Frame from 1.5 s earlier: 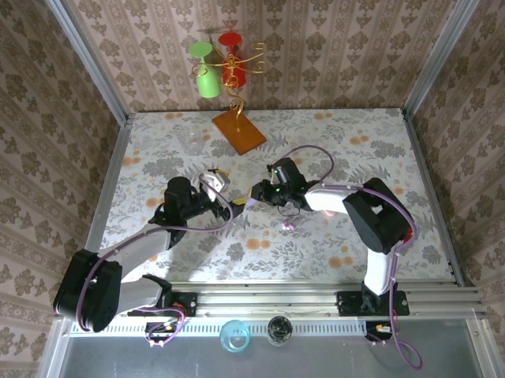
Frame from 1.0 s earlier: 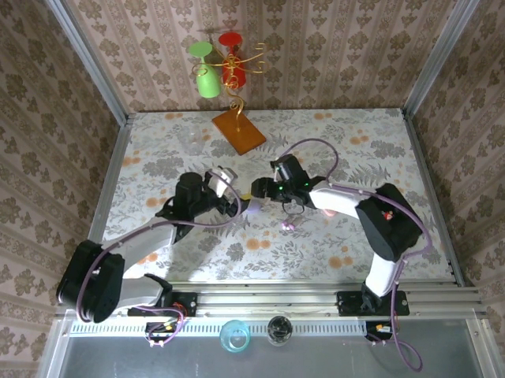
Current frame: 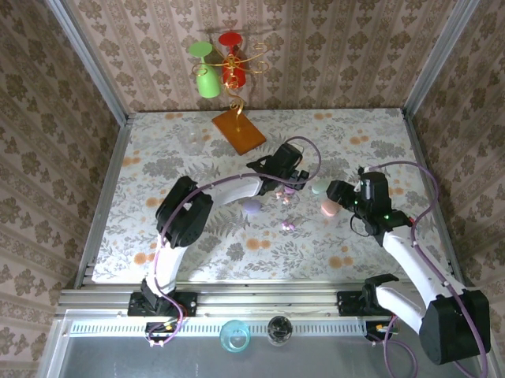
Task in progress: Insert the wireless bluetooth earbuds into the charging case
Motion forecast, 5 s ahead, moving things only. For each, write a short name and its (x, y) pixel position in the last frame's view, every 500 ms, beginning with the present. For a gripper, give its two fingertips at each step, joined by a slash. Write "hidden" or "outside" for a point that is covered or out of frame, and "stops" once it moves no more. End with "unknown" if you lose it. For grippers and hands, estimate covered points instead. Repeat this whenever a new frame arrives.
purple charging case: (290, 186) hidden hidden hidden hidden hidden hidden hidden (305, 189) (305, 181) (292, 173)
robot's left gripper: (278, 165)/(301, 175) (281, 176)/(300, 184) (284, 181)/(297, 186) (289, 184)/(298, 188) (298, 178)/(304, 187) (302, 188)/(305, 197) (304, 188)/(307, 197) (304, 189)/(307, 198) (301, 180)/(308, 199) (275, 169)/(289, 195) (277, 165)/(288, 188)
robot's right gripper: (332, 186)/(348, 193) (335, 188)/(350, 195) (334, 189)/(349, 196) (334, 189)/(348, 196) (331, 186)/(340, 195) (319, 185)/(325, 195) (308, 189)/(312, 196) (308, 188)/(311, 193) (310, 186)/(312, 189) (311, 177)/(312, 180) (294, 169)/(293, 172)

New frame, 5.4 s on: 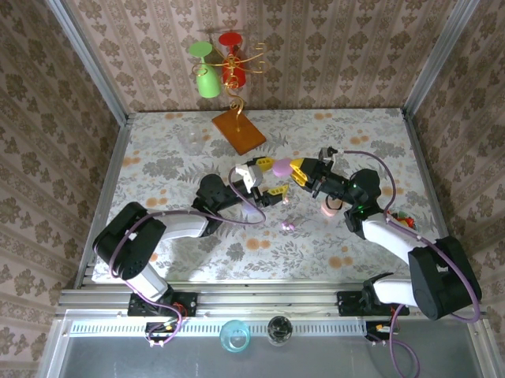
purple charging case: (282, 167) (282, 166) (282, 165) (282, 165) (282, 166) (279, 175) (275, 184) (274, 185) (273, 186) (273, 186) (268, 184)
robot's left gripper: (278, 163)/(288, 185) (281, 161)/(289, 178) (282, 163)/(288, 177) (283, 162)/(289, 176) (283, 164)/(288, 173) (278, 176)/(281, 185) (277, 185)/(279, 194) (276, 184)/(278, 193) (275, 188)/(277, 198) stops
robot's right gripper: (291, 163)/(289, 167) (290, 163)/(288, 167) (290, 162)/(288, 166) (290, 162)/(288, 166) (290, 161)/(288, 167) (292, 165)/(303, 166) (278, 192)/(295, 175) (278, 191)/(296, 174) (279, 181)/(299, 166) (279, 180)/(297, 167) (282, 183)/(299, 170)

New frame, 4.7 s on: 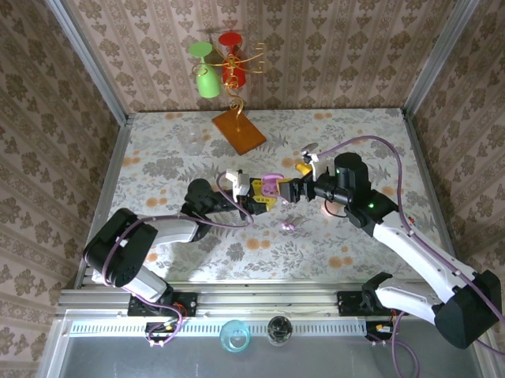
purple charging case: (272, 185) (264, 183) (255, 181) (250, 180) (248, 180) (246, 180) (238, 180) (230, 179) (224, 178) stops
robot's left gripper: (274, 188)/(276, 198) (269, 188)/(271, 197) (257, 184)/(260, 194) (252, 182)/(255, 191) (251, 184)/(254, 193) (248, 183)/(251, 192) (245, 182)/(249, 191) (226, 179)/(230, 188) stops
robot's right gripper: (278, 181)/(296, 167) (291, 179)/(309, 172) (288, 211)/(303, 212) (280, 228)/(293, 231) (278, 218)/(291, 220) (286, 214)/(298, 214) (284, 220)/(293, 217) (287, 220)/(293, 218) (287, 218)/(294, 215) (290, 222)/(295, 220) (294, 224)/(298, 222)

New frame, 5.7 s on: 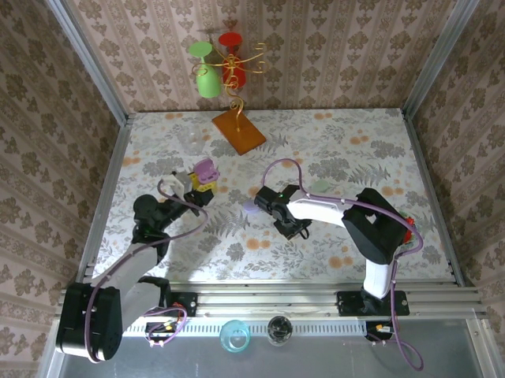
purple charging case: (207, 172) (194, 169) (190, 169) (198, 172) (210, 178) (230, 185) (249, 193) (253, 195) (253, 195) (253, 195) (243, 190)
first purple earbud: hidden hidden hidden hidden hidden hidden (260, 200) (258, 201) (257, 200) (256, 200) (246, 195)
robot's left gripper: (208, 174)/(215, 181) (193, 171)/(201, 176) (192, 173)/(200, 178) (192, 173)/(200, 178) (206, 180)/(213, 186) (237, 187)/(241, 195) (253, 196)/(254, 206) stops
robot's right gripper: (293, 231)/(303, 223) (288, 226)/(296, 220) (293, 227)/(299, 222) (295, 229)/(300, 225) (299, 227)/(302, 225) (287, 205)/(291, 204) (267, 200)/(269, 199) (260, 200)/(262, 199) (260, 198)/(262, 198) (258, 198)/(261, 197) (262, 192)/(270, 189)

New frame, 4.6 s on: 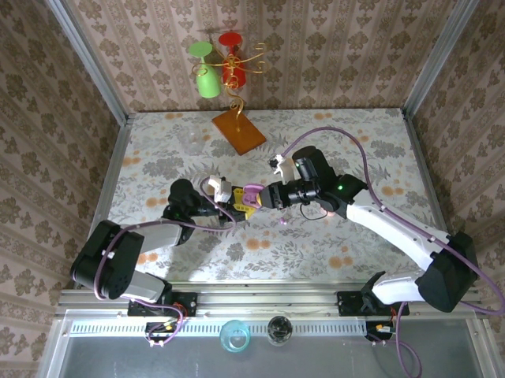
purple charging case: (253, 195) (239, 188) (225, 181) (213, 175) (204, 171) (204, 170) (208, 171) (224, 176) (240, 180) (248, 183) (251, 183)
first purple earbud: (256, 200) (243, 193) (229, 185) (218, 179) (209, 175) (208, 174) (213, 175) (229, 180) (241, 183) hidden hidden
second purple earbud: (283, 221) hidden hidden hidden hidden hidden hidden hidden hidden (245, 187) (244, 187)
robot's left gripper: (255, 198)/(255, 208) (251, 194)/(252, 204) (236, 186)/(239, 196) (211, 176)/(216, 184) (206, 174)/(211, 181) (206, 173)/(211, 181) (208, 173)/(213, 181) (226, 178)/(231, 187) (242, 181)/(246, 190) (251, 186)/(255, 195) (251, 184)/(255, 194)
robot's right gripper: (258, 199)/(261, 197) (268, 192)/(277, 189) (286, 208)/(300, 207) (277, 220)/(290, 214) (279, 222)/(285, 218) (281, 220)/(285, 217) (282, 214)/(286, 212) (279, 198)/(283, 197) (259, 189)/(262, 189) (248, 184)/(251, 184) (246, 185)/(249, 185)

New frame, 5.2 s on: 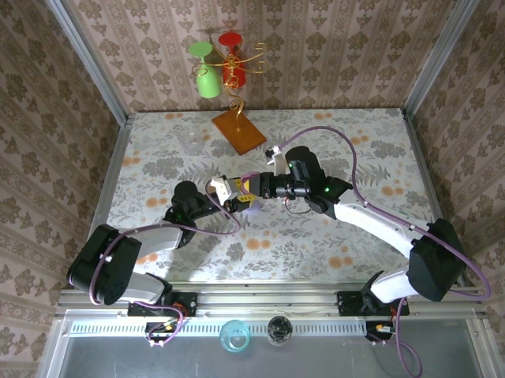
purple charging case: (251, 183) (250, 182) (251, 184) (252, 187) (252, 185) (254, 182) (255, 181) (261, 179) (278, 177) (299, 174) (301, 173)
robot's left gripper: (251, 184)/(255, 194) (251, 183)/(255, 192) (250, 182)/(255, 191) (252, 188)/(256, 197) (250, 185)/(255, 194) (252, 178)/(257, 187) (257, 177)/(261, 187) (257, 176)/(261, 186) (250, 175)/(262, 200) (255, 190)/(271, 214) (263, 190)/(280, 213)
robot's right gripper: (246, 185)/(249, 185) (245, 183)/(249, 183) (248, 182)/(254, 182) (252, 177)/(260, 175) (249, 179)/(257, 178) (266, 170)/(277, 175) (257, 172)/(260, 179) (258, 174)/(260, 177) (278, 170)/(280, 173) (303, 166)/(307, 170) (300, 163)/(311, 170)

